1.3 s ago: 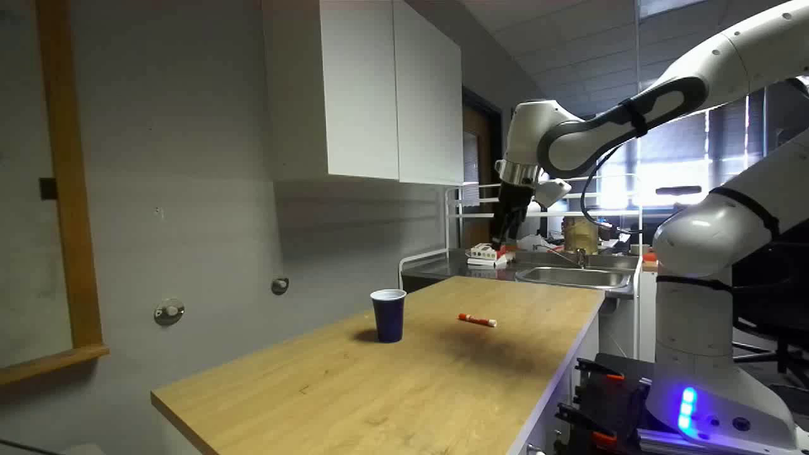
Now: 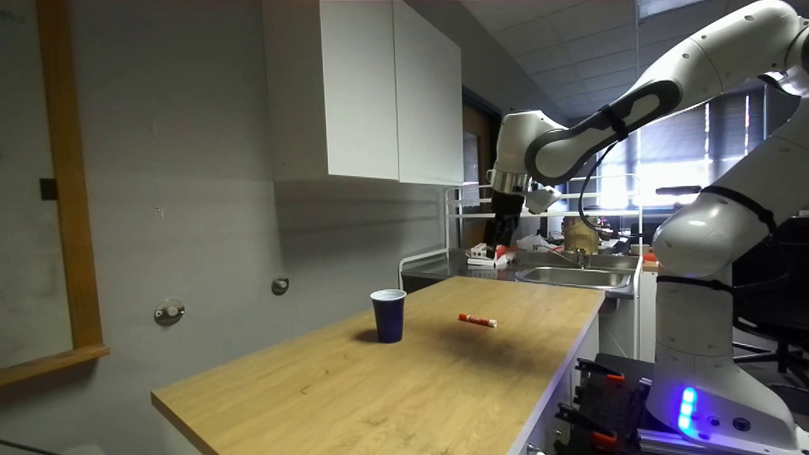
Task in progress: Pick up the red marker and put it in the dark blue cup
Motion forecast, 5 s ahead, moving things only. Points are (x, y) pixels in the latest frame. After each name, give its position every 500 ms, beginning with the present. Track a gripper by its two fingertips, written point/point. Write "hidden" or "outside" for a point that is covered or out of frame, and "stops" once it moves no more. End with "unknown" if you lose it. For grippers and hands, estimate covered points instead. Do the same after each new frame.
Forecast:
red marker: (477, 320) (477, 320) (477, 320) (477, 320) (481, 319) (485, 318) (486, 317) (481, 309) (464, 287) (447, 264) (413, 262)
gripper: (505, 244)/(491, 255) (494, 267)/(479, 279) (482, 290)/(468, 302) (478, 302)/(465, 315) (483, 307)/(471, 320) (475, 313)/(470, 319) (474, 314)/(471, 317) (473, 304)/(470, 307) (466, 274)/(463, 277) (432, 254)/(429, 256) (396, 239)/(394, 240)

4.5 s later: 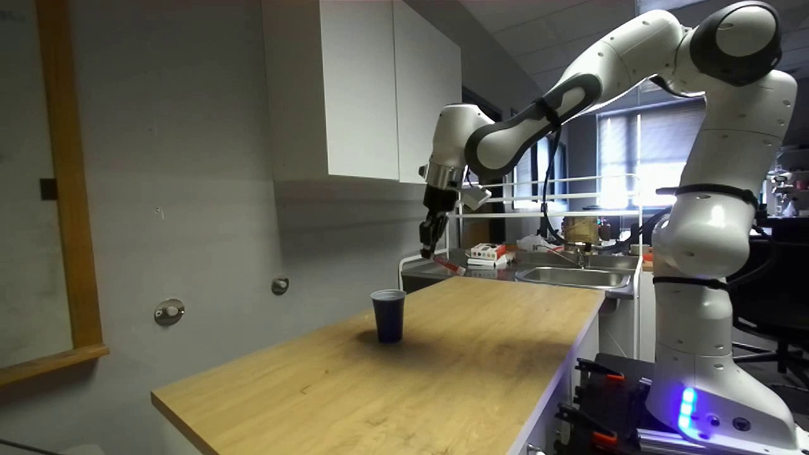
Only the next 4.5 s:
red marker: (446, 263) (411, 262) (375, 262) (367, 283) (367, 280) (365, 270) (372, 272) (376, 279) hidden hidden
gripper: (429, 253)/(426, 255) (394, 238)/(391, 240) (362, 253)/(360, 254) (350, 275)/(347, 276) (354, 270)/(352, 271) (351, 260)/(348, 261) (361, 260)/(358, 261) (364, 270)/(361, 271) stops

